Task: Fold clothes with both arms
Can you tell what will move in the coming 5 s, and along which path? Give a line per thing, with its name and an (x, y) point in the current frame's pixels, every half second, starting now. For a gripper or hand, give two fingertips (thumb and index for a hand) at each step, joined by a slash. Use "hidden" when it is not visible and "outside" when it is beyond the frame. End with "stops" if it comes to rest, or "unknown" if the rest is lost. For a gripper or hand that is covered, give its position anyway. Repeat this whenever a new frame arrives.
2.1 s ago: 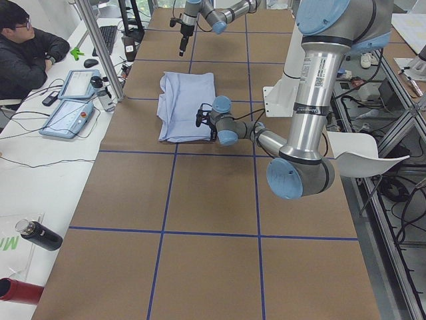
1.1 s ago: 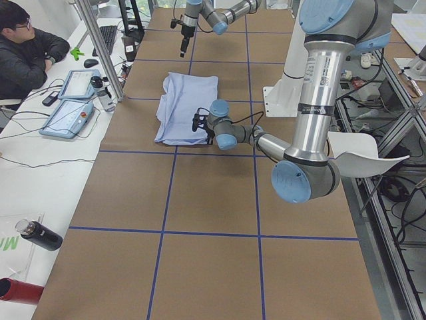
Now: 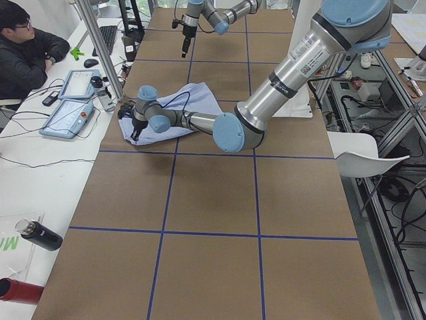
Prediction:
person's hand: (49, 63)/(48, 69) (49, 63)/(48, 69) (50, 63)/(49, 69) (61, 65)/(64, 67) (71, 67)/(78, 66) (71, 66)/(78, 65) (66, 65)/(72, 64) (65, 66)/(70, 65) stops
robot's left gripper: (136, 140)/(136, 140) (140, 134)/(145, 125) (155, 132)/(161, 118) (171, 125)/(175, 111) (175, 123)/(179, 108) (176, 123)/(180, 109) (176, 123)/(180, 109) (176, 124)/(180, 109) (180, 123)/(183, 108) (205, 125)/(204, 110) (219, 128)/(215, 114)
robot's right gripper: (184, 58)/(186, 54) (186, 61)/(189, 58) (198, 76)/(204, 72) (205, 90)/(212, 85) (204, 96)/(211, 92) (206, 98)/(212, 94) (206, 98)/(212, 94) (208, 97)/(208, 97) stops

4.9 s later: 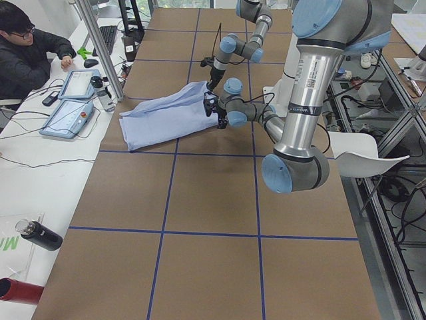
light blue shirt: (171, 118) (171, 118) (171, 118) (171, 118) (171, 118) (171, 118) (171, 118) (171, 118) (177, 115) (183, 111) (190, 108)
robot's left gripper: (218, 127)/(215, 113) (223, 126)/(219, 113) (222, 122)/(221, 118) (221, 117)/(221, 117) (220, 115)/(220, 115) (220, 115)/(220, 115) (220, 115)/(220, 115) (220, 115)/(220, 115) (221, 114)/(221, 114) (222, 110)/(222, 110) (230, 98)/(230, 98)
robot's right gripper: (209, 94)/(209, 94) (206, 95)/(211, 91) (205, 94)/(212, 89) (208, 96)/(215, 91) (210, 98)/(217, 93) (210, 99)/(216, 95) (210, 99)/(215, 95) (211, 99)/(214, 97) (212, 98)/(212, 98) (214, 89)/(214, 89) (234, 80)/(234, 80)

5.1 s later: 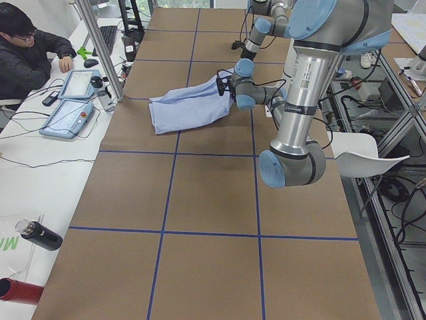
light blue shirt: (191, 107) (200, 103) (197, 105) (193, 107) (189, 108) (185, 108) stops
robot's left gripper: (231, 97)/(231, 96) (240, 84)/(240, 84) (232, 88)/(232, 87) (207, 93)/(207, 93) (186, 102)/(186, 102) (176, 106)/(176, 106) (165, 112)/(165, 112) (160, 115)/(161, 108) (173, 114)/(176, 99) (195, 119)/(202, 105) (195, 142)/(206, 128)
robot's right gripper: (236, 80)/(237, 80) (243, 69)/(243, 69) (228, 69)/(228, 69) (204, 74)/(204, 74) (187, 80)/(187, 80) (178, 85)/(178, 85) (174, 87)/(174, 87) (167, 86)/(171, 82) (166, 76)/(172, 68) (178, 47)/(179, 39) (190, 18)/(188, 11)

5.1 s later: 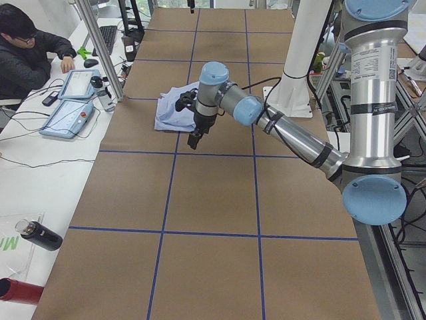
robot's left gripper: (194, 148)/(205, 134) (191, 191)/(202, 173) (191, 224)/(199, 201) (195, 226)/(201, 202) (206, 237)/(210, 212) (208, 237)/(213, 213) (210, 239)/(214, 214) (217, 244)/(220, 218) (218, 242)/(221, 217) (216, 239)/(219, 214) (215, 239)/(219, 214)
robot's right gripper: (193, 14)/(190, 8) (211, 2)/outside (219, 1)/outside (217, 5)/outside stops

